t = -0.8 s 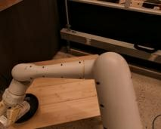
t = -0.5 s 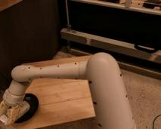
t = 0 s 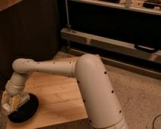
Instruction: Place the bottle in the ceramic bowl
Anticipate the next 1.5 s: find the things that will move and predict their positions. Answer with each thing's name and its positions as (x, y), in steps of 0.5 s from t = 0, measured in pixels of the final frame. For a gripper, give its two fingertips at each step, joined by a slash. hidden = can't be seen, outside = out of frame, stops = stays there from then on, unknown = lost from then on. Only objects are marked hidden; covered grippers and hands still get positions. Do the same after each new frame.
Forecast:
clear plastic bottle with white cap: (13, 106) (18, 102) (19, 102) (20, 101)
black ceramic bowl: (23, 109) (24, 107) (24, 105) (24, 104)
robot's right gripper: (4, 107)/(3, 107) (12, 105)/(6, 100) (18, 106)/(5, 94) (19, 106)/(5, 94)

